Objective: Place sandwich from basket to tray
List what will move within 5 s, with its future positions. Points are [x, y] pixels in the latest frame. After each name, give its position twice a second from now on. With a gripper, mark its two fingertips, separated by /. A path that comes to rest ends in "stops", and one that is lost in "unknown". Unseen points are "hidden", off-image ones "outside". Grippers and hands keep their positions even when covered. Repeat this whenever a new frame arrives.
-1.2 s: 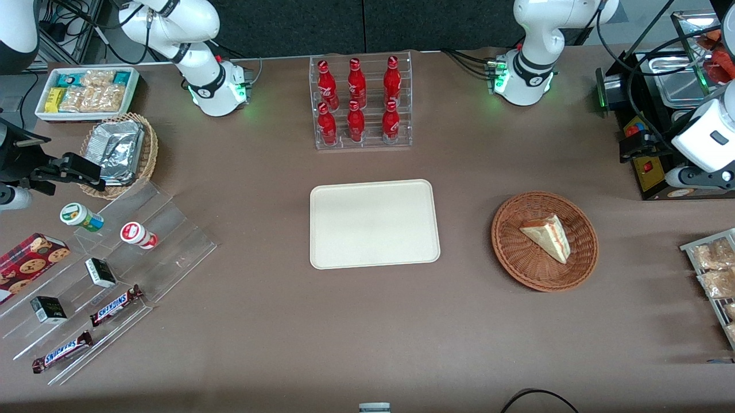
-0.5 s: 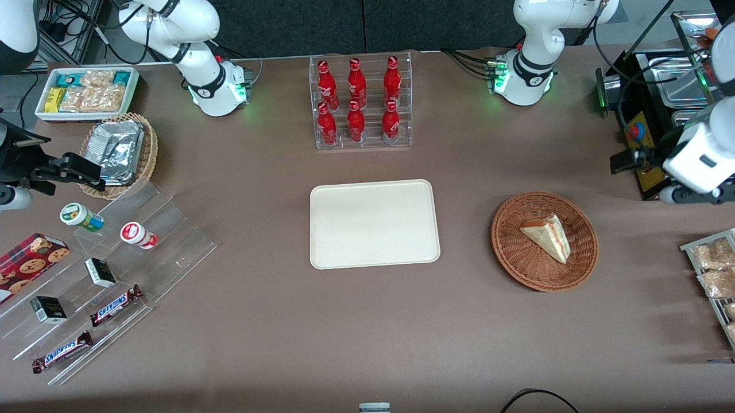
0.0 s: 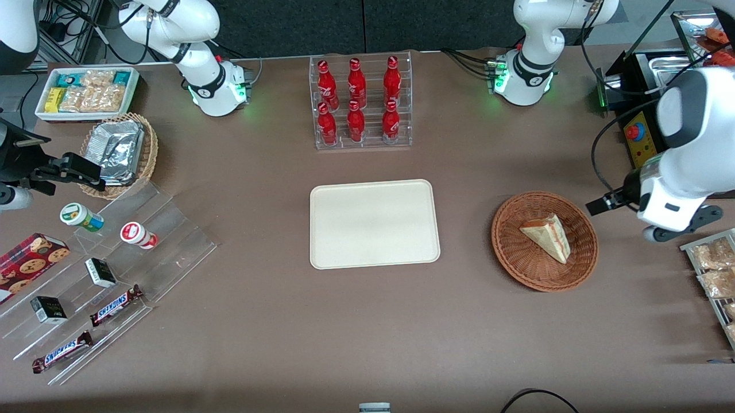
triangular sandwich: [549, 236] [549, 236] [549, 236] [549, 236] [549, 236] [549, 235] [549, 228] [498, 219] [435, 210] [403, 211] [387, 216]
gripper: [591, 209]/[627, 193] [562, 227]/[587, 207] [549, 227]/[572, 206] [542, 229]/[563, 209] [542, 227]/[554, 215] [548, 226]/[551, 223] [548, 211]/[552, 209] [499, 197]/[503, 196] [430, 181]/[435, 181] [388, 192]/[391, 192] [380, 201]/[384, 200]

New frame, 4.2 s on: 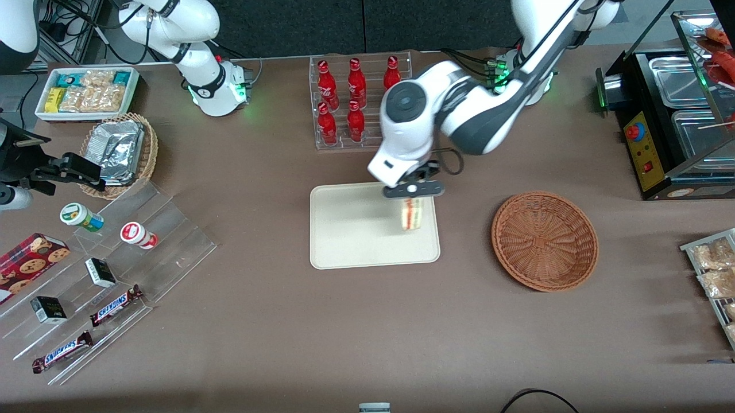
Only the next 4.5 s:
triangular sandwich: [411, 208] [396, 213] [381, 218] [374, 221] stops
gripper: [408, 184]/[412, 183] [381, 196]/[385, 196] [378, 203]/[381, 203] [372, 202]/[377, 201] [363, 206]/[386, 203] [371, 207]/[404, 201] [433, 191]/[472, 178] [524, 175]/[569, 165] [584, 173]/[631, 168] [605, 156]/[653, 152]

